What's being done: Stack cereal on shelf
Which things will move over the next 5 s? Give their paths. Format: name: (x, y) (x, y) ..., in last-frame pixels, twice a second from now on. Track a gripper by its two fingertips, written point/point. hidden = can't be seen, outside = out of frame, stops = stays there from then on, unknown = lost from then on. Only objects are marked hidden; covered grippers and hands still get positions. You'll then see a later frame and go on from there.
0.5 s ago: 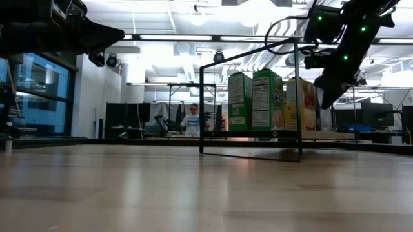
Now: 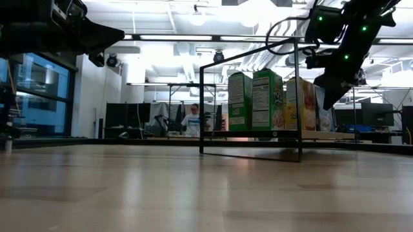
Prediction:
robot's left gripper: (125, 35)/(125, 35) (125, 35)/(125, 35) (125, 35)/(125, 35) (125, 35)/(125, 35) (125, 35)/(125, 35) (125, 37)/(125, 37) (125, 37)/(125, 37) (125, 37)/(125, 37) (125, 35)/(125, 35) (125, 39)/(125, 39) (120, 62)/(120, 62)
robot's right gripper: (325, 108)/(325, 108) (331, 108)/(331, 108) (330, 105)/(330, 105) (332, 106)/(332, 106) (330, 106)/(330, 106) (327, 110)/(327, 110) (336, 110)/(336, 110) (333, 61)/(333, 61) (324, 57)/(324, 57) (321, 83)/(321, 83) (320, 87)/(320, 87)

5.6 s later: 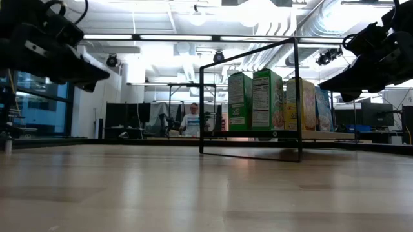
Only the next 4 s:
robot's left gripper: (108, 77)/(108, 77) (102, 62)/(102, 62) (96, 66)/(96, 66) (96, 72)/(96, 72) (99, 49)/(99, 49) (99, 42)/(99, 42) stops

